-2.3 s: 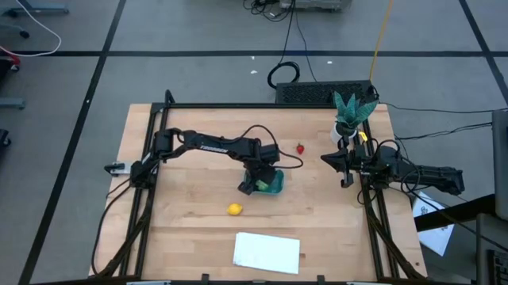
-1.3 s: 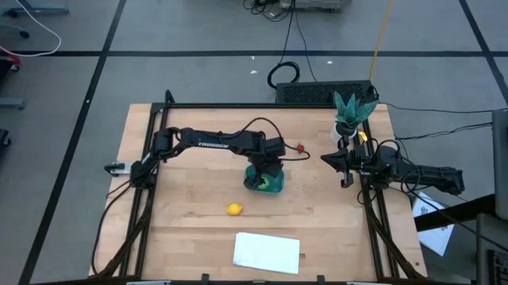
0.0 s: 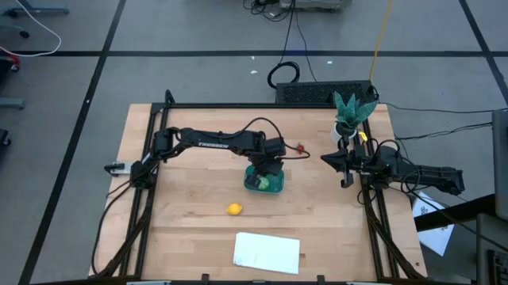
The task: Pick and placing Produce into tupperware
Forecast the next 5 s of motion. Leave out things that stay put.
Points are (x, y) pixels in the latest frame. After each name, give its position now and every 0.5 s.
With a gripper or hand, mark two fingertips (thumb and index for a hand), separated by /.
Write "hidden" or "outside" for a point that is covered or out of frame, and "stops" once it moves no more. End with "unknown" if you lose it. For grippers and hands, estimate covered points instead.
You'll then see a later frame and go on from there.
robot's left gripper: (269, 173)/(269, 173) (261, 159)/(261, 159) (248, 145)/(248, 145) (230, 135)/(230, 136) (209, 131)/(209, 131) (197, 138)/(197, 138) (199, 133)/(199, 133) (208, 136)/(208, 136) (207, 150)/(207, 151) (195, 158)/(195, 159) (194, 154)/(194, 155)

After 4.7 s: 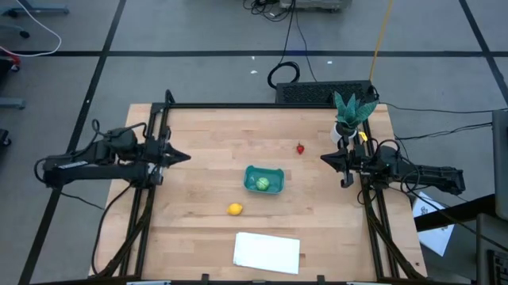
robot's left gripper: (191, 157)/(191, 157) (199, 155)/(199, 156) (201, 156)/(201, 157) (201, 159)/(201, 159) stops
robot's right gripper: (320, 157)/(320, 157) (320, 157)/(320, 157) (320, 157)/(320, 157) (320, 158)/(320, 158) (319, 158)/(319, 158) (319, 154)/(319, 154) (315, 146)/(315, 146) (306, 141)/(306, 141) (301, 131)/(301, 131) (295, 125)/(295, 125) (295, 125)/(295, 125)

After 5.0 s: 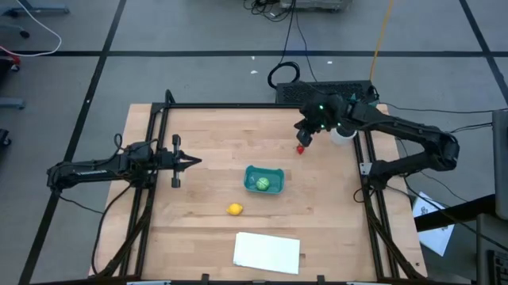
robot's right gripper: (295, 125)/(295, 125) (298, 127)/(298, 127) (300, 135)/(300, 135) (301, 139)/(301, 139) (300, 137)/(300, 137) (303, 136)/(303, 136) (300, 135)/(302, 133) (299, 139)/(306, 132) (300, 151)/(307, 142) (295, 150)/(302, 141) (296, 150)/(304, 141)

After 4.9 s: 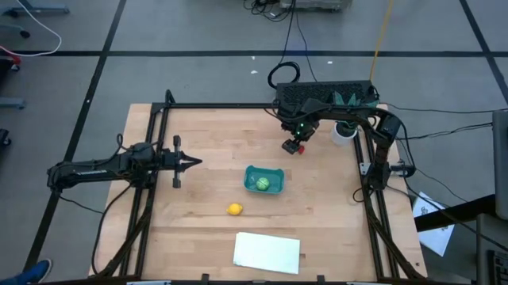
passerby's hand: outside outside (24, 127)/(14, 135) (52, 93)/(42, 100) (86, 43)/(78, 48) (114, 18)/(106, 22) outside outside outside outside outside
robot's right gripper: (295, 149)/(303, 141) (298, 153)/(305, 145) (296, 153)/(303, 145) (295, 152)/(302, 145) (296, 151)/(301, 146) (296, 151)/(300, 146) (292, 147)/(295, 142) (289, 148)/(292, 142) (291, 142)/(294, 136) (290, 147)/(293, 141) (279, 150)/(281, 144)

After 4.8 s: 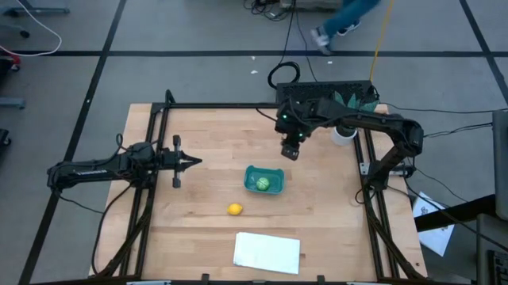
robot's right gripper: (284, 148)/(286, 141) (273, 154)/(274, 147) (270, 160)/(271, 154) (270, 171)/(270, 164) (269, 173)/(268, 166) (270, 178)/(269, 172) (272, 181)/(271, 175) stops

